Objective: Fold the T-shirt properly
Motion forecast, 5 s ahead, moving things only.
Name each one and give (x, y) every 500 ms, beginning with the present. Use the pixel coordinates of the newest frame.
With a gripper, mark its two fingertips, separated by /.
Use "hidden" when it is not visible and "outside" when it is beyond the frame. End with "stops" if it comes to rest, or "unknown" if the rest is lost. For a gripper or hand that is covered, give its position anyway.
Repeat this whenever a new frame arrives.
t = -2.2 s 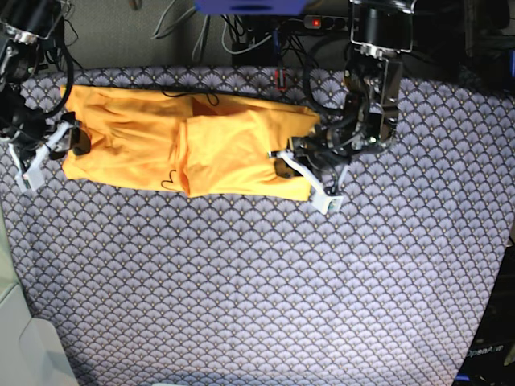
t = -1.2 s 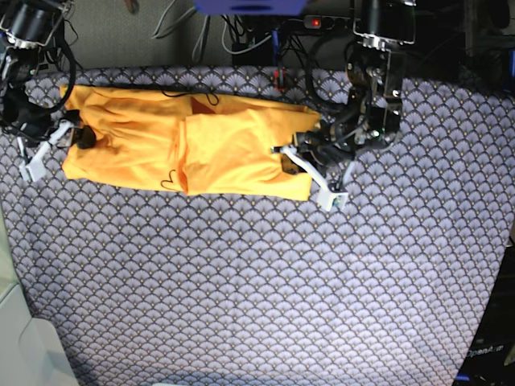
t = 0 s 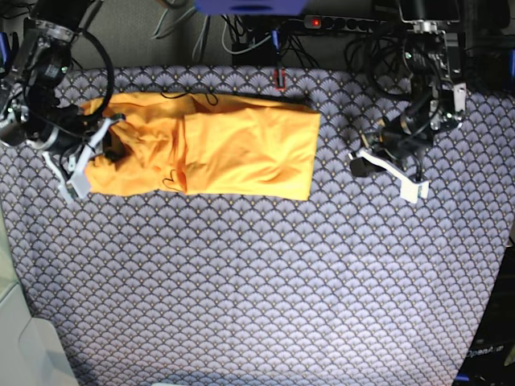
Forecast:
yellow T-shirt: (201, 146) (219, 148) (231, 149) (242, 150) (253, 151) (255, 152) (255, 152) (255, 151) (255, 151) (259, 150) (262, 149)
robot's left gripper: (352, 175)/(352, 175) (356, 163)/(356, 163) (347, 163)/(347, 163) (354, 157)/(354, 157) (362, 158)/(361, 159) (361, 156)/(361, 156) (363, 156)/(362, 156) (368, 159)/(368, 159) (368, 159)/(368, 159) (368, 159)/(368, 159) (368, 155)/(367, 155)
robot's right gripper: (120, 153)/(117, 155) (152, 165)/(148, 167) (200, 160)/(197, 163) (268, 166)/(265, 171) (262, 164)/(259, 168) (277, 163)/(274, 166) (276, 163)/(272, 167) (279, 167)/(274, 168) (273, 162)/(268, 163) (308, 161)/(295, 162) (318, 169)/(288, 175)

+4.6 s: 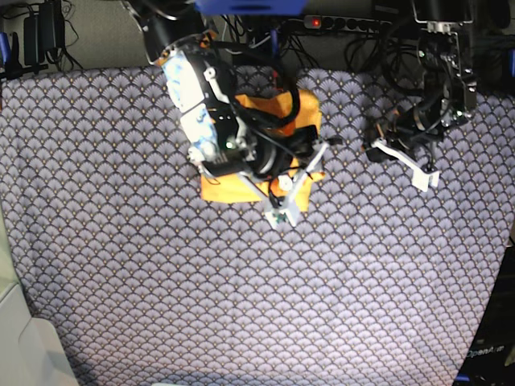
robot's left gripper: (368, 159)/(368, 159) (368, 155)/(368, 155) (410, 158)/(410, 158) (426, 152)/(426, 153) (426, 153)/(426, 153) (425, 148)/(425, 148) (419, 139)/(419, 139) (389, 120)/(389, 120) (331, 97)/(331, 97) (315, 112)/(315, 112) (310, 122)/(310, 122)
robot's right gripper: (318, 158)/(295, 163) (318, 183)/(287, 189) (238, 196)/(224, 198) (231, 174)/(229, 175) (278, 127)/(277, 128) (301, 165)/(300, 166) (317, 165)/(316, 166) (245, 194)/(244, 194) (216, 184)/(214, 185) (211, 187)/(210, 188) (197, 212)/(196, 213)

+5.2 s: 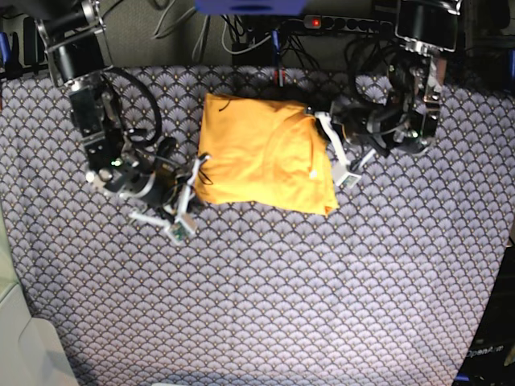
yellow T-shirt: (265, 154) (254, 157) (253, 161) (253, 161) (252, 158) stops
robot's left gripper: (309, 124)/(309, 124) (296, 164)/(295, 164) (347, 202)/(347, 202) (320, 164)/(320, 164) (298, 199)/(298, 199) (274, 214)/(273, 214) (357, 206)/(357, 206) (425, 113)/(425, 113) (373, 32)/(373, 32) (340, 0)/(340, 0) (328, 25)/(328, 25)
robot's right gripper: (203, 207)/(202, 208) (205, 148)/(204, 149) (168, 137)/(167, 138) (183, 159)/(182, 159) (206, 119)/(206, 119) (212, 108)/(211, 109) (146, 127)/(145, 127) (102, 69)/(101, 69) (108, 5)/(107, 5) outside outside

